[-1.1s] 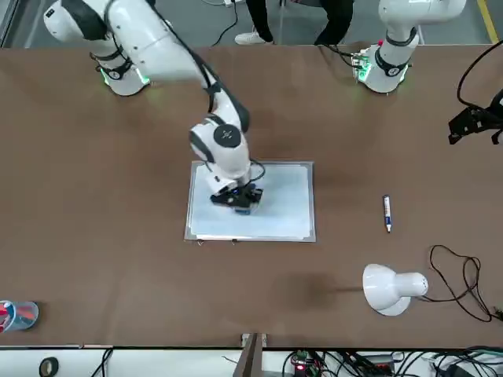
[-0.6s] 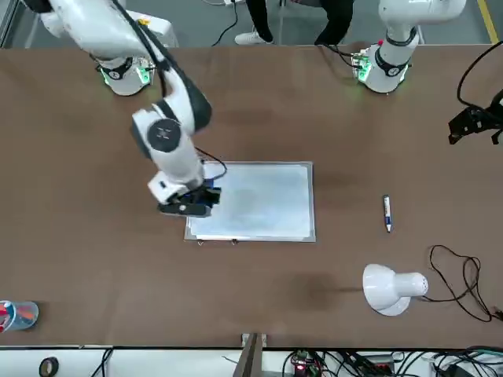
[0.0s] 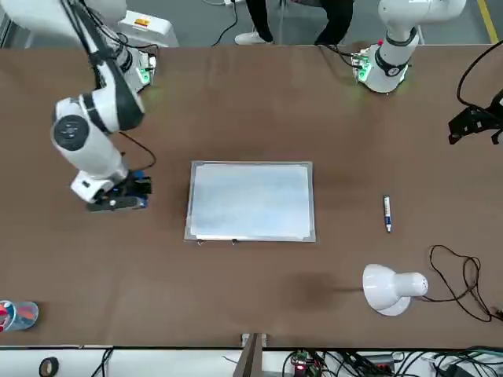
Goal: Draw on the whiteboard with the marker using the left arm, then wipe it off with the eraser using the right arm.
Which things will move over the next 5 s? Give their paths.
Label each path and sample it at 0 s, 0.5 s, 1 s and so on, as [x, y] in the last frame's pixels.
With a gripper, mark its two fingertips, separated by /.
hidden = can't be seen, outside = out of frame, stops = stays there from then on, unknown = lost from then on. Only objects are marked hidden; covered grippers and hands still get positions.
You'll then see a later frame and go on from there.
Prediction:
blue eraser: [137, 190] [109, 194] [88, 199] [89, 203] [92, 203] stops
left gripper: [127, 190]/[149, 189] [99, 194]/[121, 194] [77, 199]/[98, 199] [78, 202]/[100, 202] [81, 203]/[103, 203] [80, 204]/[105, 204] [81, 204]/[106, 204] [68, 206]/[102, 206] [35, 203]/[76, 205] [2, 198]/[46, 202] outside

